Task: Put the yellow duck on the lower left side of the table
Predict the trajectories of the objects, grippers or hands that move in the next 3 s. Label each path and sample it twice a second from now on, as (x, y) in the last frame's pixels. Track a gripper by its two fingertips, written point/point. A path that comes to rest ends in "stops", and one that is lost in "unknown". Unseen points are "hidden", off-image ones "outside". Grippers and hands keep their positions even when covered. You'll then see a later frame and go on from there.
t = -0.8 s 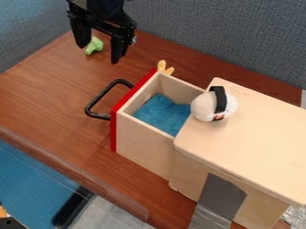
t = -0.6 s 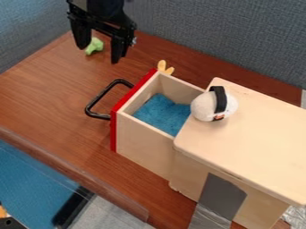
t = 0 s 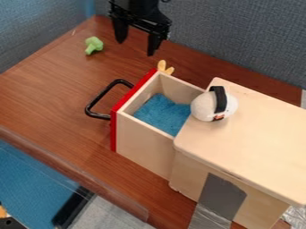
yellow plush duck: (160, 82) (160, 82) (160, 84) (148, 54) (90, 58) (42, 88) (31, 105)
black robot gripper: (120, 43)/(150, 55) (140, 73)/(170, 85) (147, 84)/(170, 94) (138, 55)/(156, 64) (81, 60)/(100, 69) (33, 90)/(53, 99) (19, 106)/(43, 115)

